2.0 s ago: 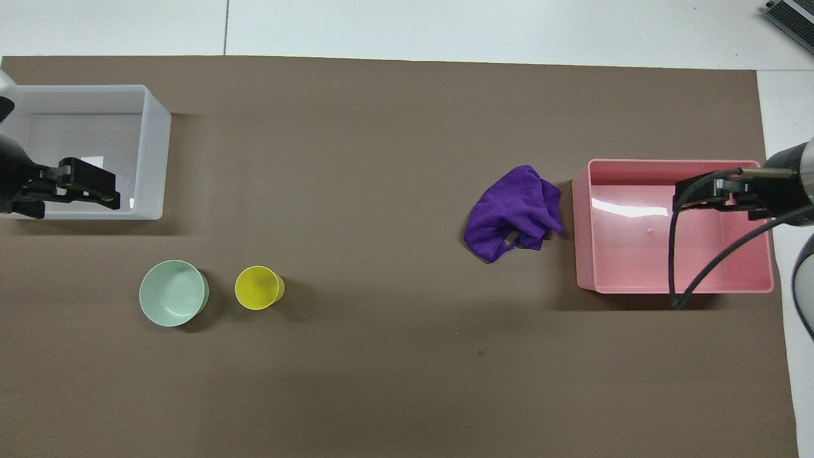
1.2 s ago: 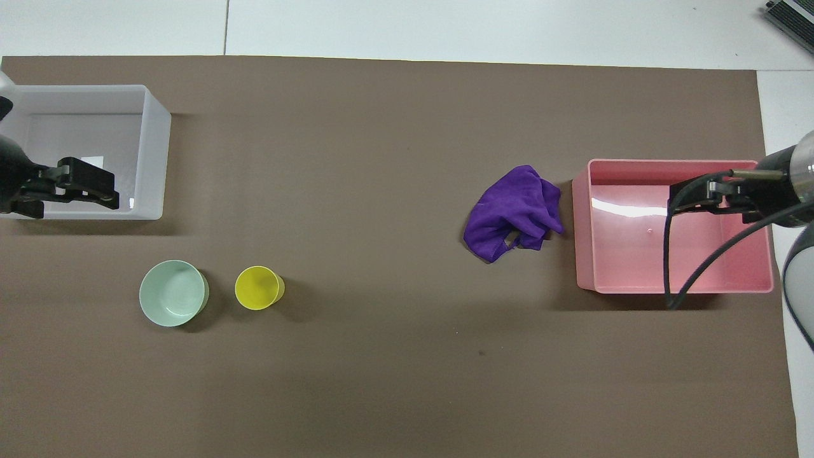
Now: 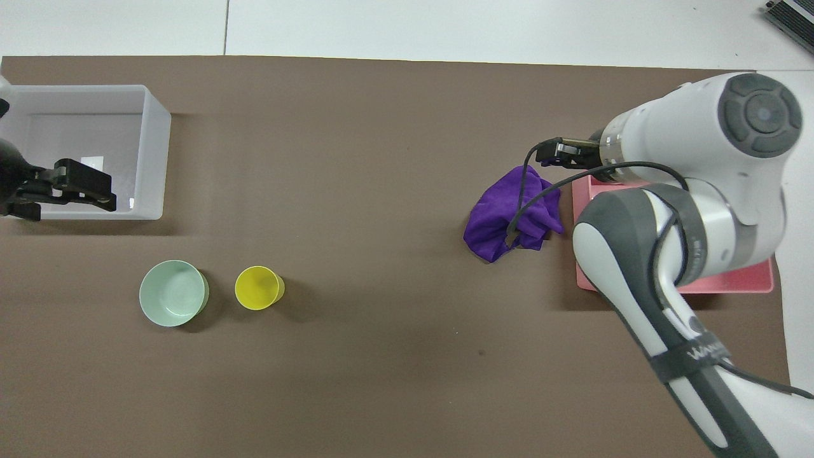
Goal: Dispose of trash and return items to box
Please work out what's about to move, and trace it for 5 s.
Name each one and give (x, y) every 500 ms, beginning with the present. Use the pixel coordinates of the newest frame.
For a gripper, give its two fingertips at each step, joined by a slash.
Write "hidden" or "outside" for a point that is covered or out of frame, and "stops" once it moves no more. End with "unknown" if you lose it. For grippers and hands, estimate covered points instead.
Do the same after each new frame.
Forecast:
purple cloth: (514, 214) (514, 214) (513, 215) (517, 220) (526, 203) (603, 175) (672, 212) (661, 232) (645, 239) stops
pale green bowl: (173, 293) (173, 293) (173, 293) (173, 293) (173, 292) (172, 286) (119, 253) (89, 227) (90, 230) (72, 198) (56, 152)
robot's left gripper: (107, 202)/(36, 212) (90, 199)/(18, 211) (71, 230)/(0, 245) (145, 272)/(93, 282) (170, 288)/(133, 295) (155, 290)/(152, 290) (89, 257)/(87, 258) (59, 233)/(57, 233) (60, 240)/(58, 240) (24, 199)/(22, 200) (34, 161)/(32, 161)
robot's right gripper: (599, 170)/(546, 160) (545, 183)/(500, 172) (532, 221)/(491, 210) (531, 225)/(505, 219) (523, 194)/(517, 193) (622, 170)/(616, 168) (686, 206)/(680, 202) (685, 229)/(663, 216) (699, 220)/(649, 198) (743, 212)/(677, 199) (754, 202)/(682, 194)

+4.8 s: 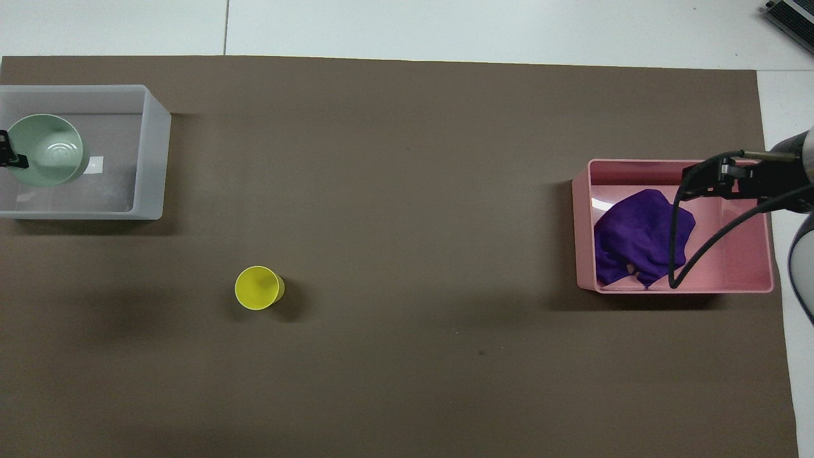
pale green bowl: (46, 150) (78, 155) (94, 158) stops
yellow cup: (259, 288) (259, 288) (259, 288) (259, 288) (259, 288) (259, 288) (259, 279) (171, 206) (70, 155) (59, 142) (76, 150)
robot's left gripper: (18, 161)/(17, 161) (61, 162)/(60, 163) (68, 153)/(46, 159) (123, 149)/(73, 155) (214, 241)/(162, 242) (262, 278)/(219, 279) (248, 282)/(241, 282) (167, 210)/(166, 210) (13, 154)/(12, 154) (39, 144)/(38, 144) (52, 150)/(51, 150)
robot's right gripper: (759, 204)/(686, 193) (743, 215)/(673, 209) (743, 228)/(672, 222) stops

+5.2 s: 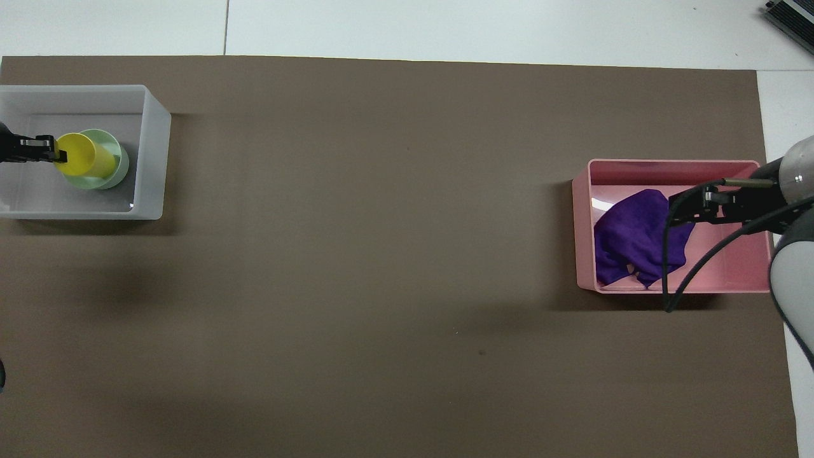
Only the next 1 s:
robot's left gripper: (60, 155)/(56, 155) (64, 149)/(20, 158) (71, 175)/(3, 183)

